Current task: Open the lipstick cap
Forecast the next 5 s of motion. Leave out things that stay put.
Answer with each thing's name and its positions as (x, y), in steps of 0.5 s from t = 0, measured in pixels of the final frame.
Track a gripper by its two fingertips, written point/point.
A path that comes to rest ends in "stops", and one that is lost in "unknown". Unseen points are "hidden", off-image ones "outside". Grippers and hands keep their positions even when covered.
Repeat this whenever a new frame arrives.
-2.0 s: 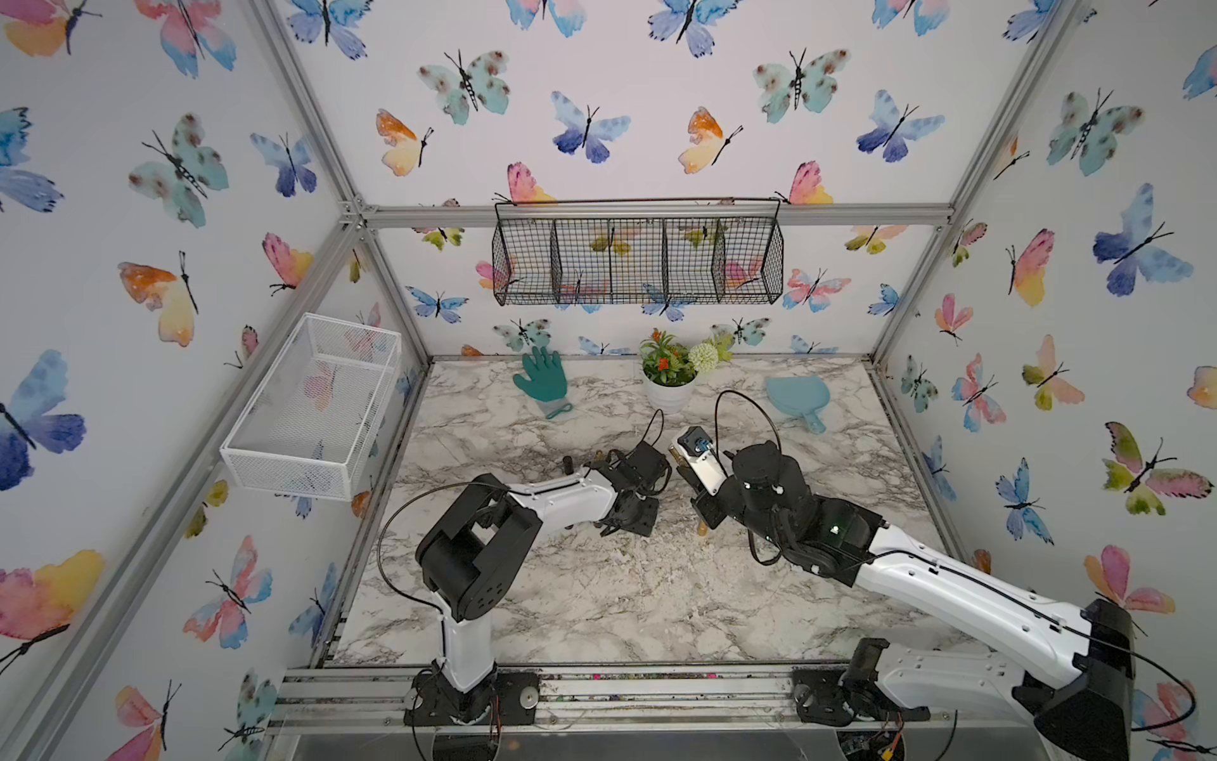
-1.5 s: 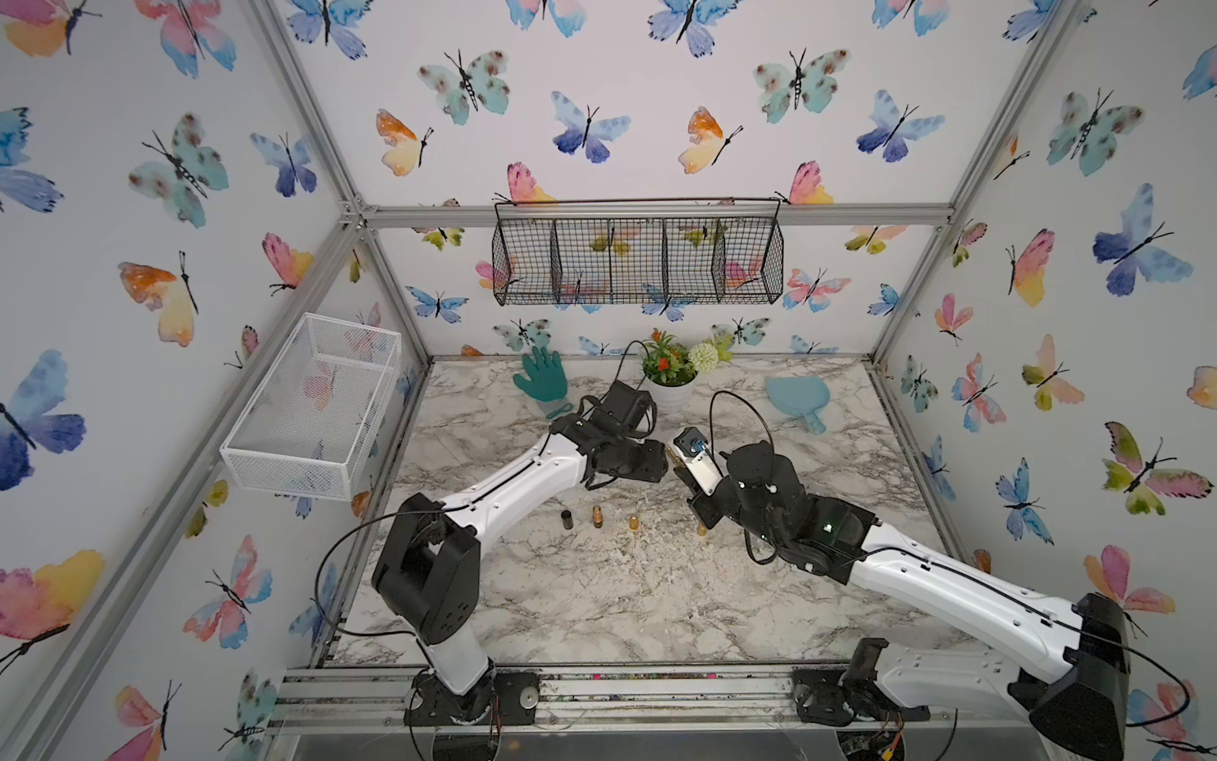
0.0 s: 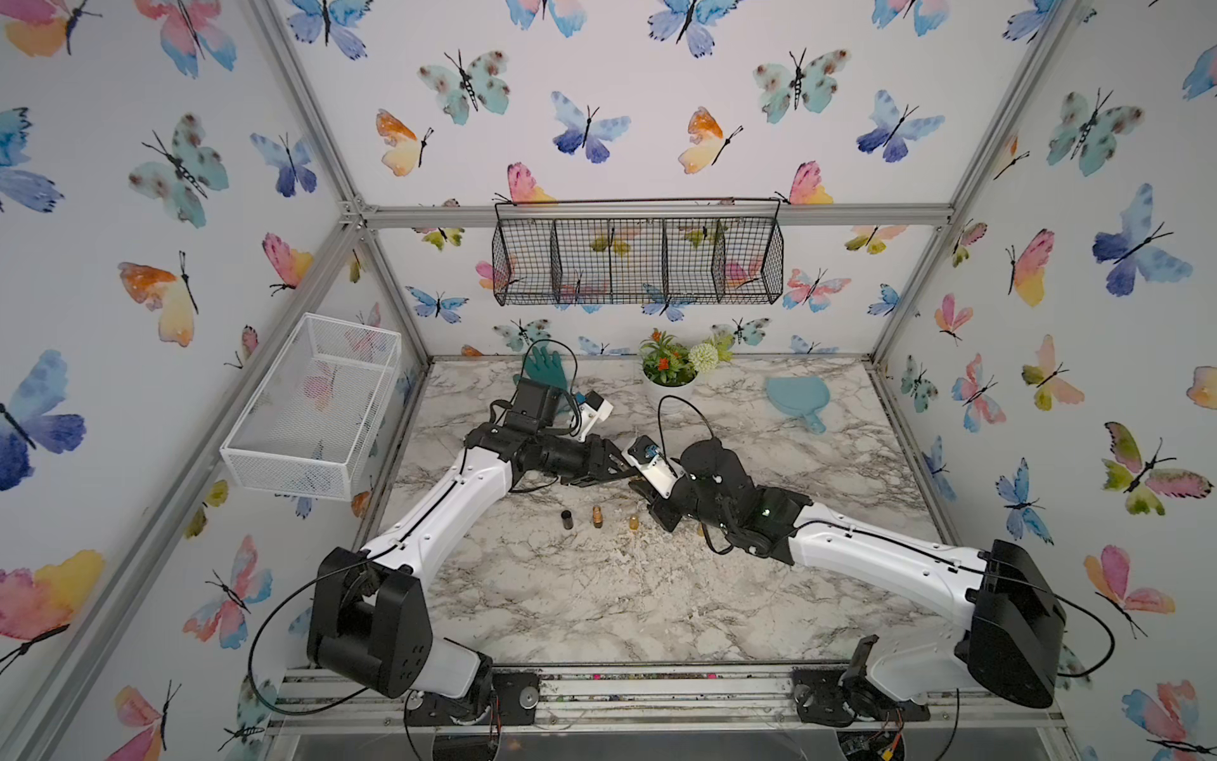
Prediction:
gold lipstick cap: (629, 468) (629, 468) (629, 468) (635, 468) hidden hidden hidden hidden (662, 514) hidden hidden
robot's left gripper: (627, 473)/(637, 470) (628, 473)/(637, 470) (630, 471)/(635, 469) (628, 460)/(635, 461) (653, 496)/(661, 500) (660, 507)/(668, 511) (656, 510)/(668, 517) (659, 496)/(681, 509) (694, 476)/(718, 493) (699, 507)/(718, 523) (696, 513)/(709, 525)
robot's right gripper: (631, 484)/(636, 477) (630, 486)/(635, 478) (629, 486)/(635, 477) (653, 466)/(671, 447) (687, 457)/(710, 439) (686, 458)/(709, 441) (689, 458)/(711, 441) (691, 457)/(714, 441) (718, 434)/(744, 418) (726, 440)/(753, 424) (728, 444)/(755, 428)

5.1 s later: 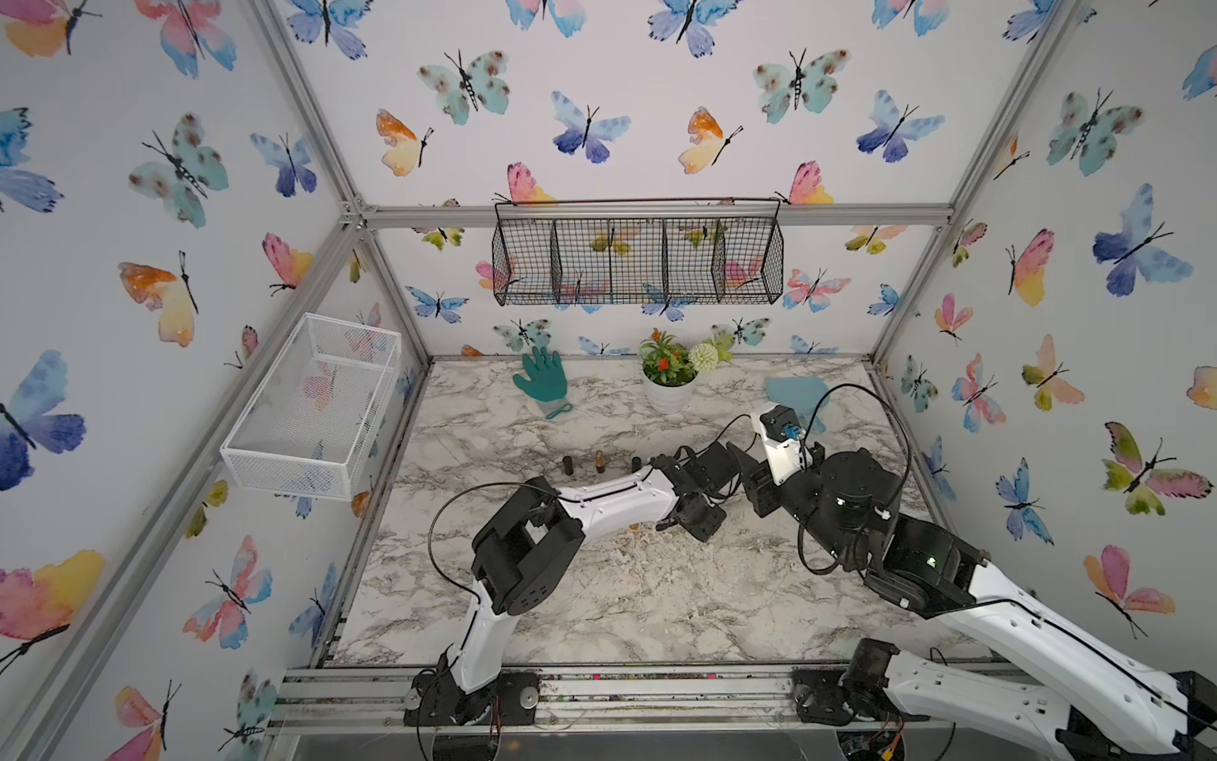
gold lipstick cap: hidden hidden hidden (688, 474) (654, 464) (647, 470) (645, 472) (671, 462) (697, 453) (731, 442) (733, 444)
robot's left gripper: (695, 515)/(708, 526) (699, 514)/(712, 525) (704, 518)/(710, 523) (682, 446)/(688, 448) (640, 455)/(644, 454) (638, 461)/(642, 461) (636, 460)/(640, 460) (614, 446)/(618, 445) (632, 448)/(638, 447) (695, 486)/(702, 490) (693, 507)/(703, 513)
robot's right gripper: (728, 445)/(754, 429) (726, 447)/(752, 431) (725, 448)/(751, 432) (708, 459)/(733, 441) (656, 481)/(675, 459) (643, 480)/(655, 464) (643, 480)/(648, 472) (661, 486)/(666, 478) (690, 475)/(697, 468) (735, 457)/(744, 450) (733, 460)/(741, 454)

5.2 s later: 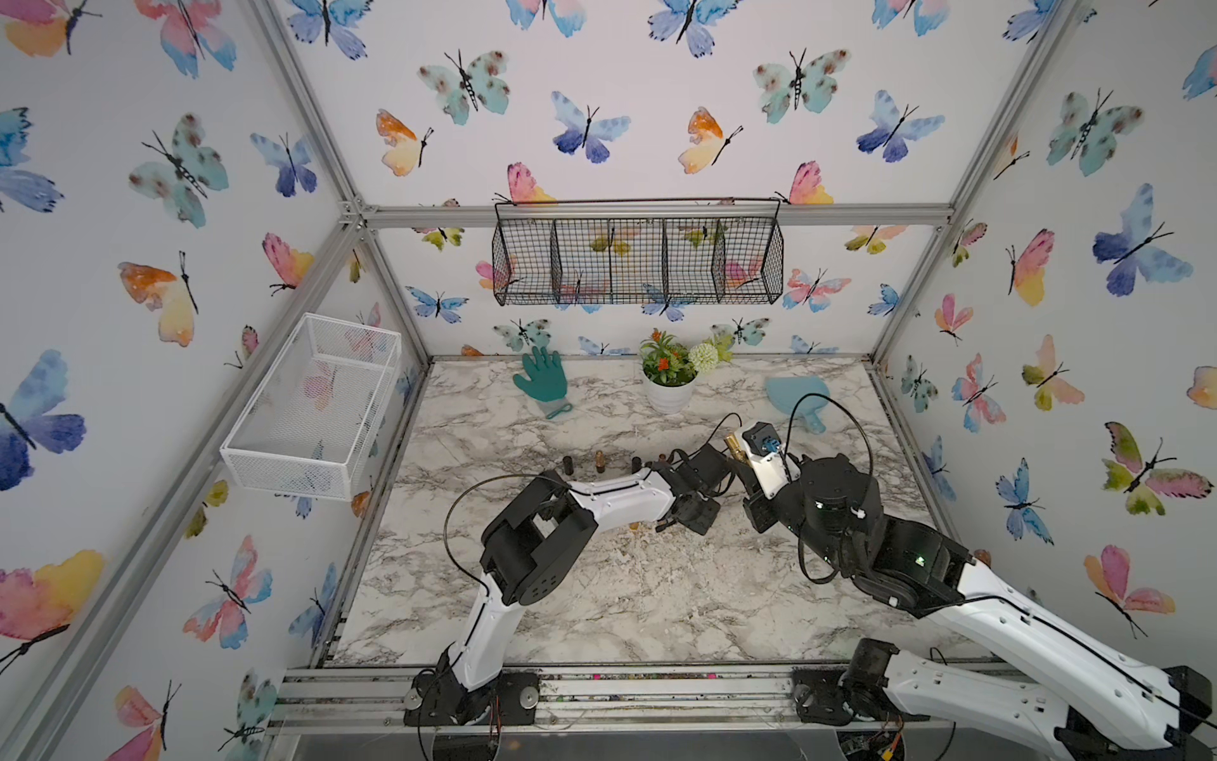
gold lipstick cap: (734, 445) (729, 447) (716, 450) (682, 454) (659, 458) (651, 461) (648, 462) (672, 463) hidden hidden hidden
robot's left gripper: (692, 509)/(703, 516) (694, 501)/(714, 514) (667, 442)/(693, 450) (622, 428)/(641, 425) (631, 445)/(648, 443) (643, 451)/(655, 451) (648, 452)/(652, 452) (647, 437)/(652, 438) (718, 481)/(725, 485) (728, 498)/(734, 503) (721, 495)/(738, 509)
robot's right gripper: (732, 461)/(740, 455) (731, 461)/(740, 455) (715, 467)/(723, 461) (680, 471)/(687, 465) (655, 470)/(662, 463) (647, 472)/(653, 465) (647, 471)/(653, 464) (665, 463)/(685, 444) (736, 441)/(765, 426) (756, 443)/(787, 429) (752, 447)/(781, 433)

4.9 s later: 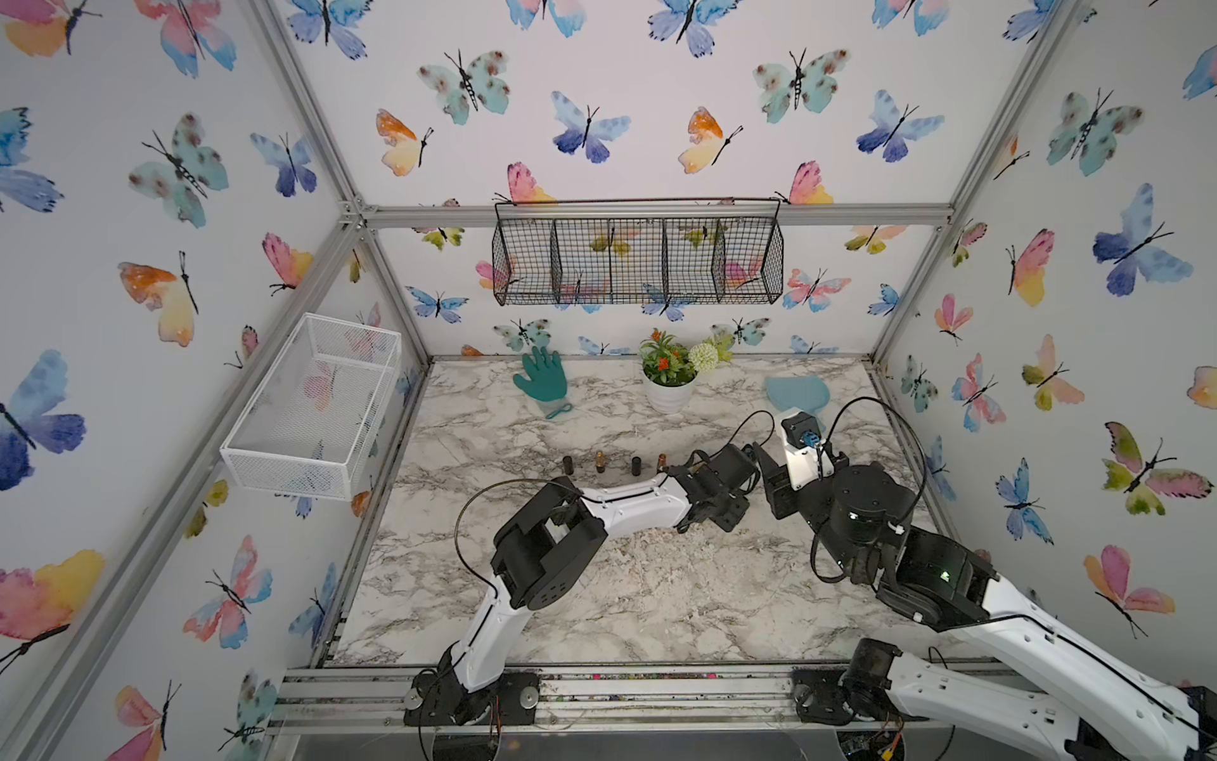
robot's left gripper: (722, 496)/(737, 508) (710, 471)/(738, 486) (622, 422)/(670, 429) (505, 447)/(553, 446) (465, 466)/(514, 461) (468, 482)/(516, 478) stops
robot's right gripper: (754, 445)/(784, 431) (738, 448)/(780, 429) (748, 431)/(811, 420) (802, 429)/(858, 438) (810, 460)/(861, 469) (803, 451)/(852, 459) (802, 452)/(850, 459) (801, 452)/(850, 459) (795, 444)/(842, 449) (782, 477)/(829, 472) (781, 468)/(828, 462)

